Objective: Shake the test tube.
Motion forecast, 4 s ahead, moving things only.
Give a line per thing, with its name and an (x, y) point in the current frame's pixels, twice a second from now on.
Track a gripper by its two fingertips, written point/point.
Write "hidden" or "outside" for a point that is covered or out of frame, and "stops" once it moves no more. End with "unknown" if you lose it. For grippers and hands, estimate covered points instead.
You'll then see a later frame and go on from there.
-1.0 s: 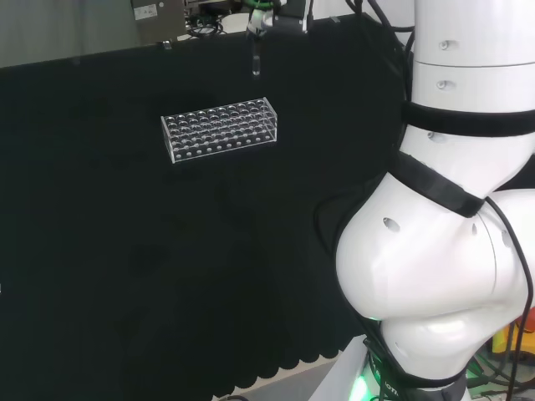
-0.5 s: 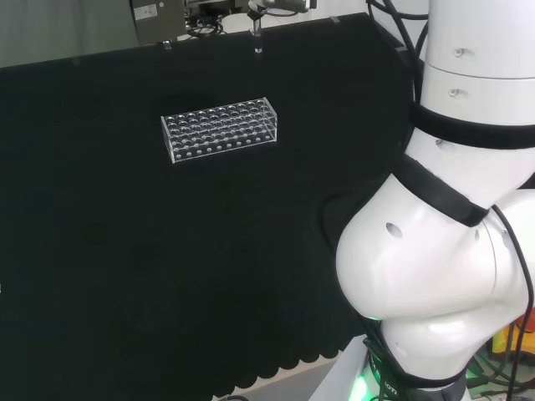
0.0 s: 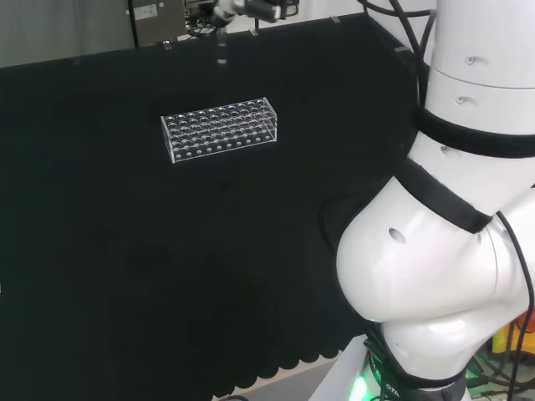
clear test tube: (222, 41) (195, 40) (244, 41) (268, 36) (281, 31) (262, 26) (200, 17) (200, 22) (273, 28)
robot gripper: (216, 21)/(225, 23) (190, 20)/(199, 22) (238, 21)/(247, 23) (262, 17)/(271, 19) (275, 13)/(285, 15) (257, 8)/(266, 10) (194, 0)/(204, 1) (194, 3)/(204, 5) (265, 8)/(275, 10)

